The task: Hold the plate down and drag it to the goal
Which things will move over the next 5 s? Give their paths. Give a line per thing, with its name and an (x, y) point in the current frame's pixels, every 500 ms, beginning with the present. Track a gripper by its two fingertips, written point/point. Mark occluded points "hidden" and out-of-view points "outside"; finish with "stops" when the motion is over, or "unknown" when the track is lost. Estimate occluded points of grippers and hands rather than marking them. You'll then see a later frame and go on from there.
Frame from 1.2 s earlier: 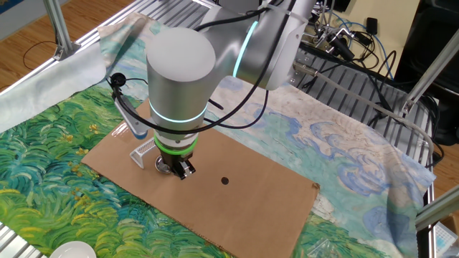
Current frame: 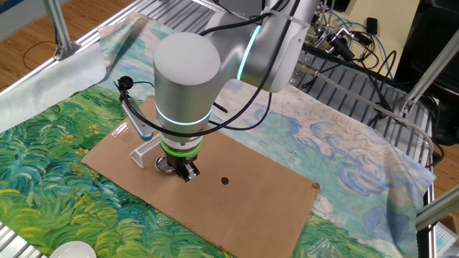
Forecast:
small round metal plate: (165, 164) (165, 164) (164, 163) (163, 161) (161, 159) (158, 157) stops
gripper: (178, 172)/(178, 172) (179, 170)/(179, 170) (178, 168)/(178, 168) (175, 167)/(175, 167) (171, 166)/(171, 166) (169, 164)/(169, 164) (168, 163)/(168, 163) (168, 162)/(168, 162) (172, 163)/(172, 163) (174, 164)/(174, 164) (181, 160)/(181, 160)

